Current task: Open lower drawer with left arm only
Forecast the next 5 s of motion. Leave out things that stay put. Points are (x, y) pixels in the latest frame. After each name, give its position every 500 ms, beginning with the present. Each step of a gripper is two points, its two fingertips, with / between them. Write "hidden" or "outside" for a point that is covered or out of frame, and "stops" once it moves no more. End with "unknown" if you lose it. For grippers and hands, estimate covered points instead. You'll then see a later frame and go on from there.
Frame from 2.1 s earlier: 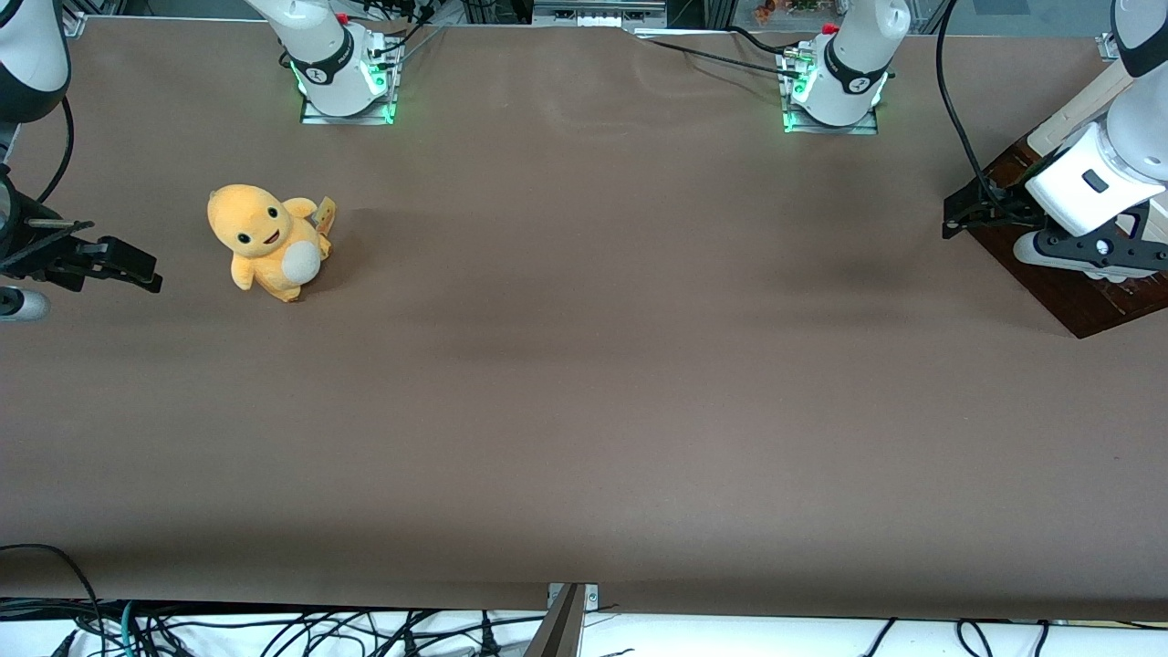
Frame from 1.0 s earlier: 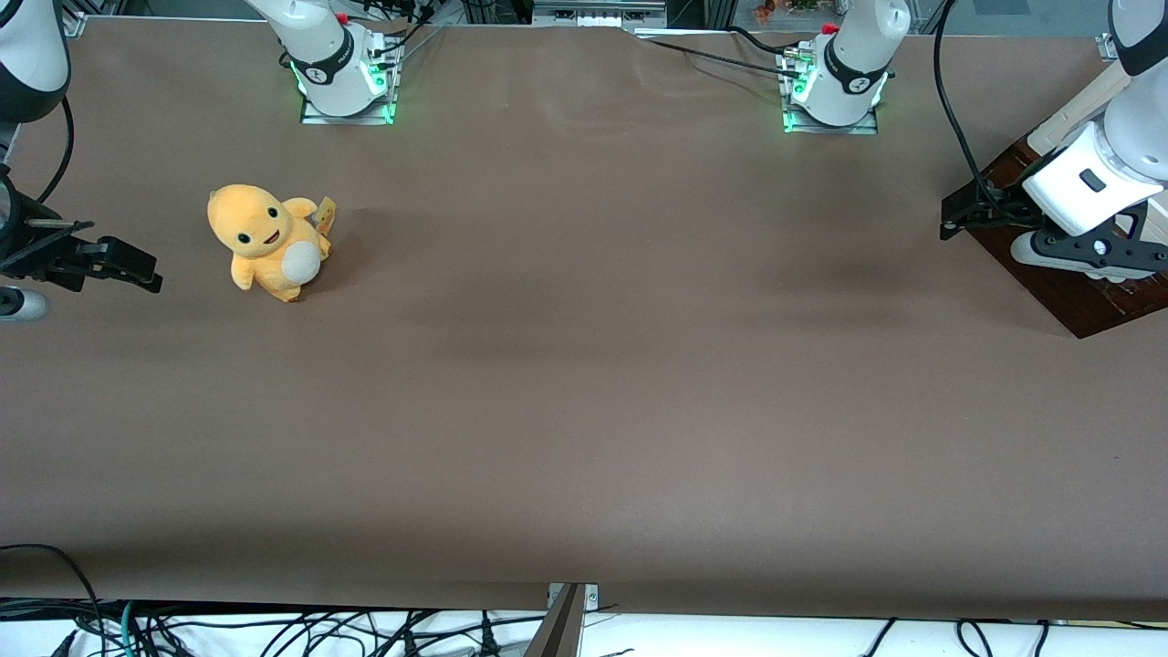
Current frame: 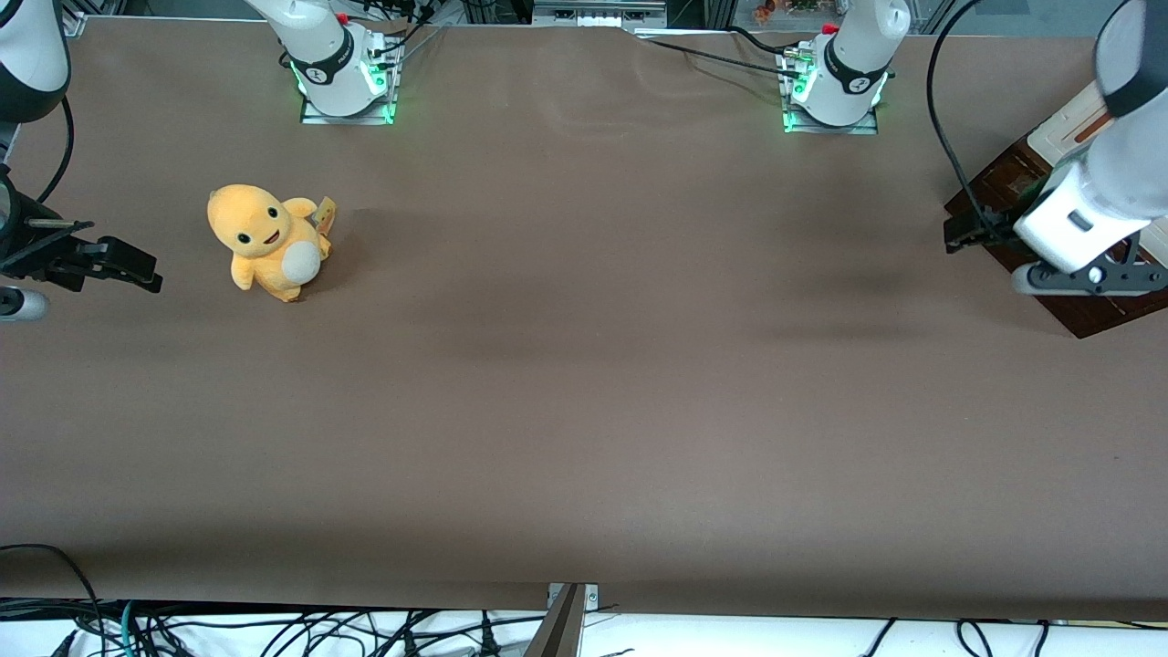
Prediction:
gripper: (950, 246)/(1022, 247) (960, 253)/(1035, 242) (969, 248)/(1031, 226) (1008, 247)/(1058, 226) (1040, 238)/(1086, 216) (1037, 237)/(1071, 220) (1051, 234)/(1074, 222) (1056, 232)/(1065, 227) (1054, 233)/(1062, 228) (1046, 239)/(1054, 234) (1040, 244)/(1048, 239)

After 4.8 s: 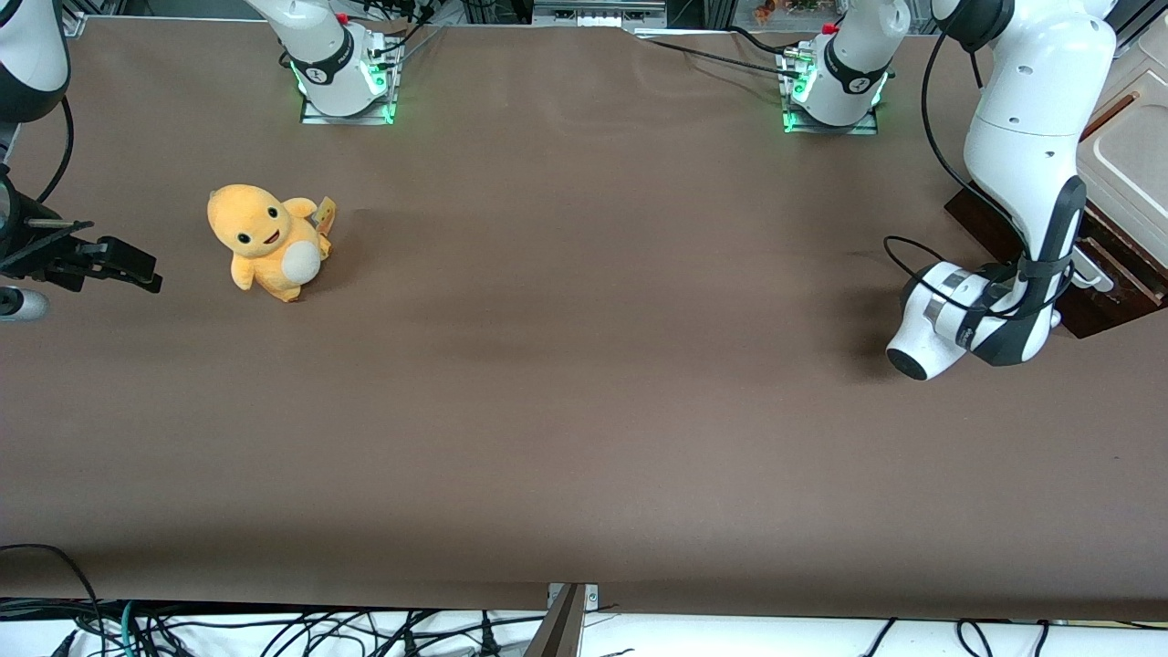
dark wooden lower drawer with metal handle: (1095, 226) (1088, 232) (1087, 234) (1082, 236) (1078, 240) (1074, 242) (1070, 245) stops
gripper: (1044, 241)/(1052, 236) (1036, 248)/(1044, 243) (1038, 249)/(1046, 245) (1030, 251)/(1038, 247) (1024, 255)/(1032, 251) (1020, 259)/(1028, 254) (1017, 261)/(1025, 257) (1015, 262)/(1023, 258) (1014, 262)/(1023, 258) (1014, 263)/(1021, 259) (991, 260)/(1009, 251)

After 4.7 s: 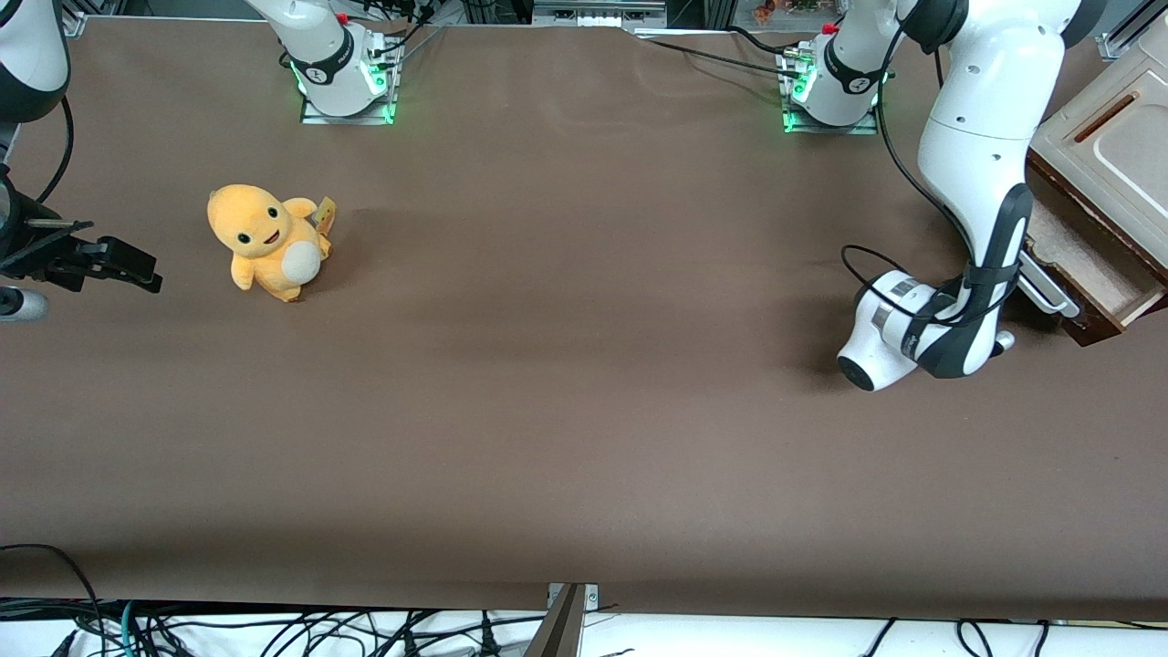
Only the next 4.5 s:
gripper: (1007, 262)/(1017, 257) (983, 264)/(1014, 249) (971, 275)/(1011, 256) (923, 294)/(970, 268) (910, 297)/(971, 271) (945, 281)/(1017, 265) (940, 298)/(1014, 297) (958, 275)/(1032, 278) (956, 268)/(1030, 272) (946, 264)/(1018, 269)

